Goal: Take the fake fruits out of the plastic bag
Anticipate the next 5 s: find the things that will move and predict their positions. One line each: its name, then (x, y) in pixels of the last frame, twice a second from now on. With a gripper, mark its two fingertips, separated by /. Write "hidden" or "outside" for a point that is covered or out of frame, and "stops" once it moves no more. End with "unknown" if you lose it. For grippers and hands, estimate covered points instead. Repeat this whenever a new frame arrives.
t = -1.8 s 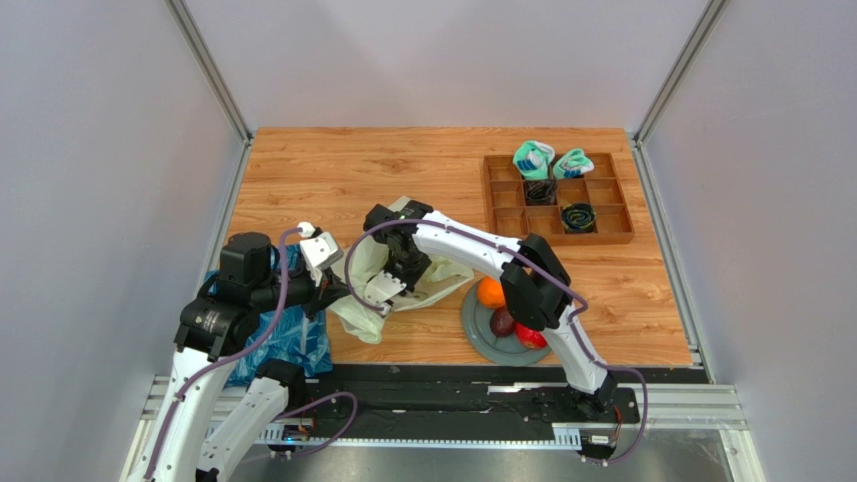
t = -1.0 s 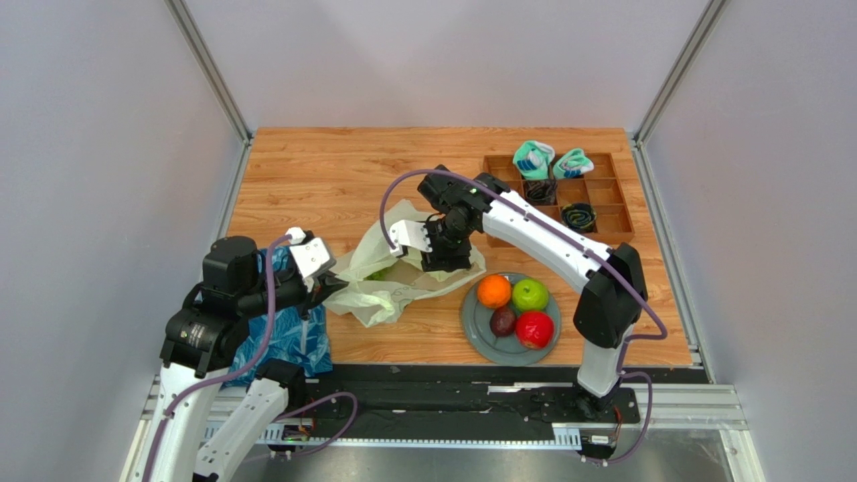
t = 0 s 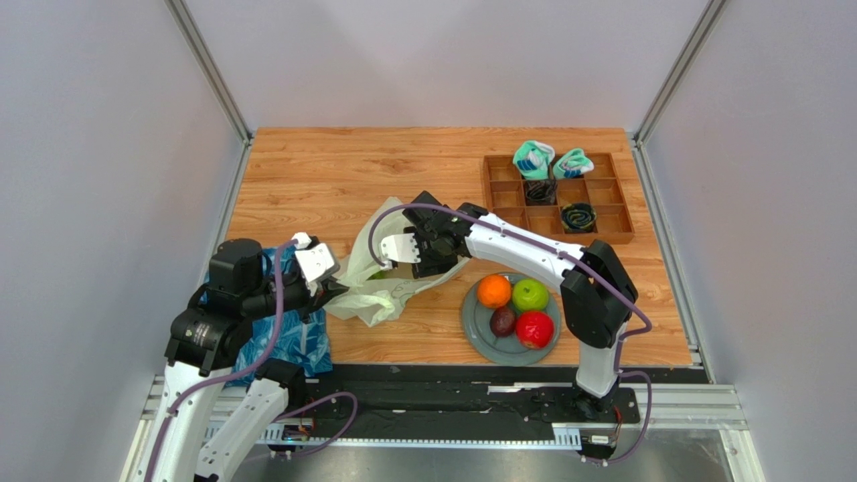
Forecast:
pale green plastic bag: (392, 266) (384, 248) (378, 240) (386, 267) (408, 314) (411, 318) (415, 316) (399, 317) (391, 315) (385, 311) (378, 309)
yellow mango: hidden (398, 226) (396, 233) (408, 264) (431, 305) (432, 310) (434, 313) (429, 310) (426, 309) hidden hidden
green grape bunch: (379, 276) (382, 253) hidden hidden (412, 316) (410, 315) (414, 313) hidden (407, 319) (402, 311) hidden
robot's left gripper: (349, 286)/(349, 286) (348, 280)/(348, 280) (350, 170)/(350, 170) (339, 279)/(339, 279) (344, 293)/(344, 293) (348, 281)/(348, 281) (357, 267)/(357, 267) (349, 274)/(349, 274) (350, 310)/(350, 310) (347, 323)/(347, 323) (346, 324)/(346, 324)
robot's right gripper: (444, 264)/(438, 240) (446, 238)/(446, 238) (421, 116)/(421, 116) (470, 216)/(472, 214) (413, 255)/(417, 231) (413, 285)/(412, 275) (419, 301)/(417, 294) (423, 320)/(425, 288) (401, 328)/(415, 291) (394, 315)/(415, 282) (389, 299)/(405, 275)

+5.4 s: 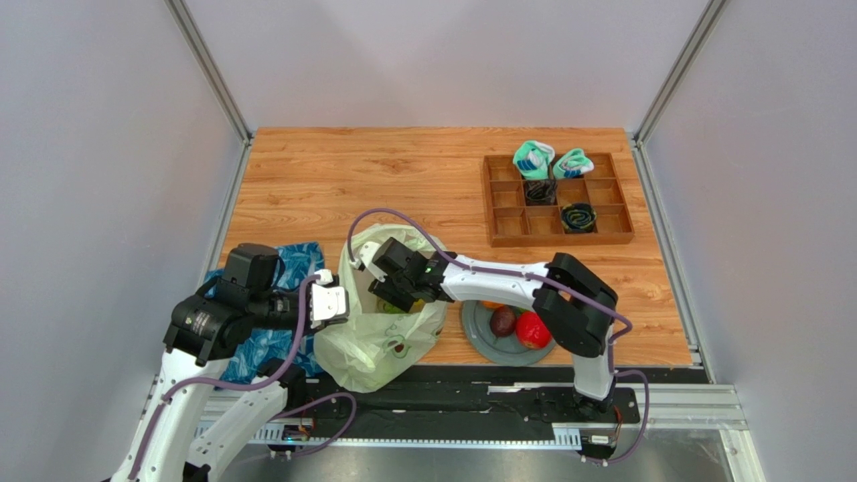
pale green plastic bag: (379, 309) (382, 309) (381, 307) (380, 306) (379, 303) (378, 303) (376, 306) (377, 305) (382, 243) (397, 256) (407, 279)
yellow mango: (410, 303) (414, 290) (462, 308) (475, 313) (479, 316) (484, 334) stops
green grape bunch: (391, 305) (394, 304) (397, 302) (398, 301) (398, 301) (397, 301) (395, 305) (395, 303) hidden (392, 256) (392, 262)
robot's left gripper: (348, 320)/(348, 320) (349, 303)/(349, 303) (355, 275)/(355, 275) (351, 266)/(351, 266) (346, 265)/(346, 265) (345, 269)/(345, 269) (346, 280)/(346, 280) (346, 282)/(346, 282) (349, 248)/(349, 248) (350, 225)/(350, 225) (356, 318)/(356, 318)
robot's right gripper: (399, 298)/(408, 279) (416, 304)/(421, 282) (462, 304)/(461, 278) (473, 325)/(481, 304) (464, 322)/(481, 308) (464, 333)/(494, 310) (447, 283)/(476, 254) (421, 272)/(438, 236) (403, 194)/(403, 194) (447, 201)/(447, 201) (457, 244)/(476, 224)

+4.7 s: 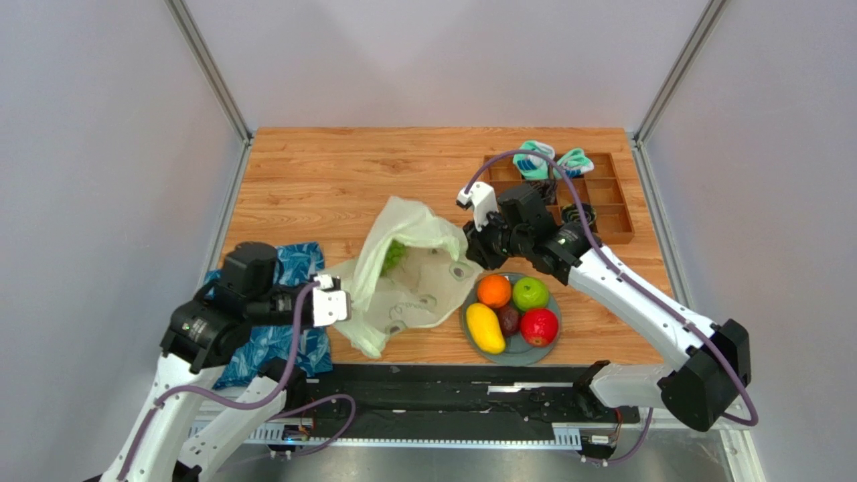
pale green plastic bag: (403, 276) (410, 281) (406, 282) (390, 288) (371, 286) (360, 281) (359, 277) (360, 280) (352, 287) (343, 292) (342, 289)
green grape bunch: (392, 256) (392, 265) (396, 265) hidden (370, 295) hidden (359, 275) (355, 270) (348, 282) (337, 285) hidden
robot's left gripper: (354, 304)/(354, 304) (357, 316)/(357, 316) (354, 307)/(354, 307) (348, 327)/(348, 327) (348, 332)/(348, 332) (347, 338)/(347, 338) (346, 321)/(346, 321) (343, 315)/(343, 315) (331, 333)/(331, 333) stops
robot's right gripper: (468, 255)/(472, 251) (437, 229)/(451, 206) (406, 297)/(407, 294) (390, 299)/(410, 289) (356, 282)/(383, 274) (350, 278)/(364, 273) (378, 274)/(378, 274) (378, 269)/(378, 268) (348, 293)/(374, 273) (326, 297)/(354, 278) (327, 290)/(352, 279)

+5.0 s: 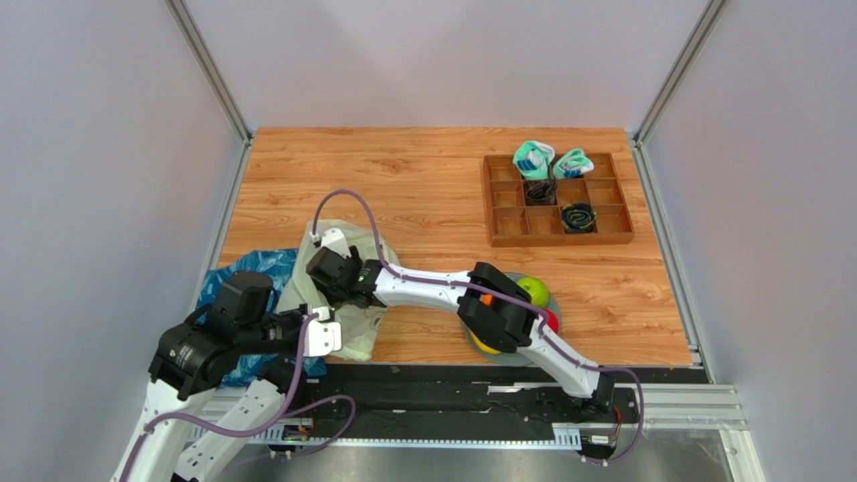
pale green plastic bag: (341, 289) (340, 289) (347, 281) (351, 276) (352, 268) (383, 205) (410, 226) (410, 295) (416, 304) stops
green grape bunch: hidden (332, 280) (331, 277) hidden (345, 261) (358, 238) hidden (410, 283) hidden hidden hidden
robot's left gripper: (331, 333)/(331, 333) (328, 331)/(328, 331) (333, 317)/(333, 317) (336, 306)/(336, 306) (323, 312)/(323, 312) (363, 169)/(363, 169) (356, 267)/(348, 311) (340, 256)/(355, 301) (368, 234)/(382, 267) (345, 268)/(373, 277) (361, 304)/(379, 304)
robot's right gripper: (329, 290)/(353, 279) (353, 281)/(353, 281) (373, 262)/(374, 260) (384, 256)/(405, 222) (385, 240)/(386, 238) (429, 86)/(429, 86) (466, 267)/(470, 265) (445, 237)/(474, 211) (445, 272)/(464, 240) (455, 284)/(471, 248) (451, 288)/(467, 253)

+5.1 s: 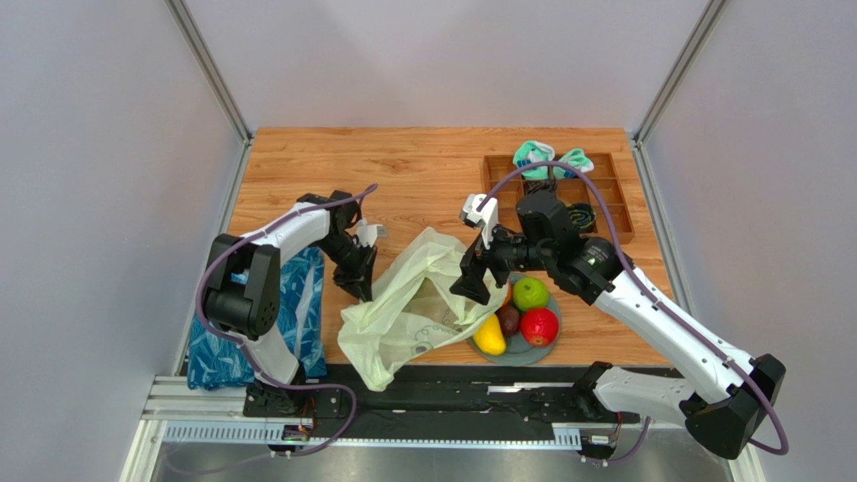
pale green plastic bag: (416, 307) (397, 279) (379, 274) (370, 281) (372, 282) (374, 277) (371, 272) (369, 275) (363, 276) (358, 280) (356, 284)
green grape bunch: hidden hidden hidden hidden hidden (390, 283) hidden (416, 277) (411, 279) (397, 282) (393, 283)
green pear: hidden hidden hidden hidden hidden hidden hidden (392, 284) hidden (375, 278) (368, 282)
robot's left gripper: (371, 303)/(371, 303) (365, 242)/(365, 242) (332, 230)/(359, 239) (353, 267)/(370, 302) (357, 280)/(369, 318) (359, 283)/(359, 283) (385, 274)/(385, 274) (373, 257)/(373, 257) (371, 259)/(371, 259) (365, 269)/(365, 269) (360, 272)/(360, 272)
robot's right gripper: (451, 289)/(466, 255) (452, 291)/(470, 258) (444, 293)/(459, 263) (431, 284)/(448, 260) (427, 264)/(449, 252) (439, 263)/(456, 253) (405, 280)/(411, 274) (381, 267)/(384, 264) (368, 284)/(374, 277) (357, 291)/(385, 269) (359, 286)/(387, 261)

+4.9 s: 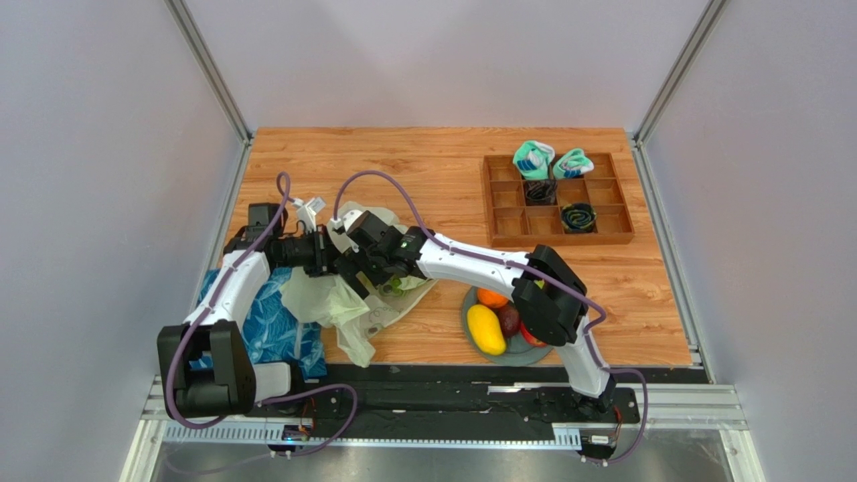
pale green plastic bag: (356, 284) (356, 283) (356, 283) (357, 293) (373, 297) (370, 287) (330, 251) (329, 272) stops
green grape bunch: (394, 283) (392, 285) (392, 288) (395, 283) hidden hidden (382, 264) hidden (394, 264) (384, 269) hidden
green pear: (367, 281) (370, 284) (373, 285) hidden hidden hidden (352, 252) hidden hidden (357, 261) (358, 265)
robot's left gripper: (359, 271)/(359, 271) (359, 273)/(359, 273) (358, 273)/(358, 273) (377, 288)/(377, 288) (376, 277)/(376, 277) (360, 278)/(360, 278) (336, 217)/(336, 217) (328, 267)/(328, 267) (333, 256)/(333, 256) (338, 251)/(338, 251) (338, 250)/(338, 250)
robot's right gripper: (358, 286)/(386, 261) (362, 285)/(386, 265) (365, 287)/(396, 268) (376, 271)/(379, 269) (391, 270)/(391, 270) (386, 240)/(386, 240) (349, 342)/(349, 341) (339, 287)/(351, 269) (361, 302)/(374, 284) (395, 355)/(398, 347) (380, 281)/(396, 251)

